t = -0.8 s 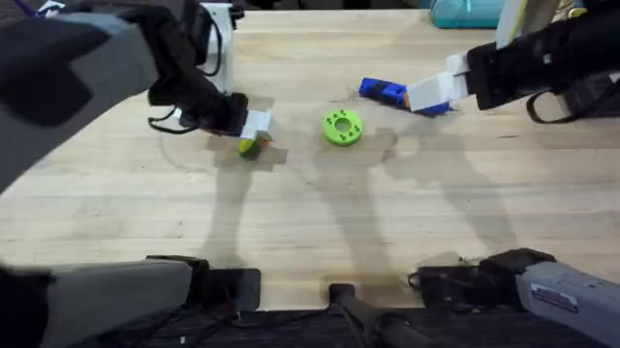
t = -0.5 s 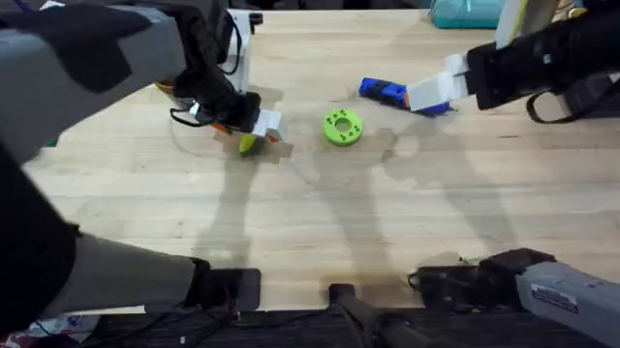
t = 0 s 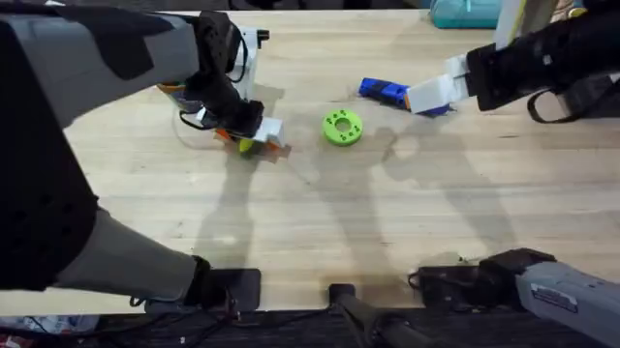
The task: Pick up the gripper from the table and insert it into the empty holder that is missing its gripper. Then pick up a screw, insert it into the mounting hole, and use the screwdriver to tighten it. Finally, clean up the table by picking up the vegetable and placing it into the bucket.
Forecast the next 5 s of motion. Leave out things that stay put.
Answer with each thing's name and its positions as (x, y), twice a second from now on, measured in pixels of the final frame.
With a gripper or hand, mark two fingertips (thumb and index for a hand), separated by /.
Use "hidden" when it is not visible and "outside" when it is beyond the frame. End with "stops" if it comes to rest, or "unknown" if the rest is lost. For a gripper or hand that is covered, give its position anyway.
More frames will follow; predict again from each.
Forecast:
yellow-green toy vegetable: (249, 143) (249, 145) (243, 131) (163, 43) (164, 40) (179, 59) (179, 59) (180, 67) hidden (213, 119) (240, 87)
left gripper: (276, 149)/(220, 133) (262, 148)/(240, 140) (260, 133)/(234, 126) (176, 38)/(151, 34) (178, 35)/(154, 32) (191, 56)/(168, 51) (191, 56)/(168, 51) (194, 64)/(167, 59) (193, 65)/(153, 61) (187, 60)/(134, 59) (193, 73)/(139, 74)
right gripper: (406, 102)/(448, 79) (406, 102)/(448, 79) (406, 102)/(448, 79) (406, 102)/(448, 79) (406, 102)/(448, 79) (406, 102)/(448, 79) (406, 102)/(448, 79) (408, 104)/(452, 82) (418, 107)/(467, 86) (429, 109)/(481, 93) (440, 112)/(492, 99)
human hand: outside outside outside outside outside outside outside outside outside (60, 218)/(98, 215) (158, 157)/(190, 154)

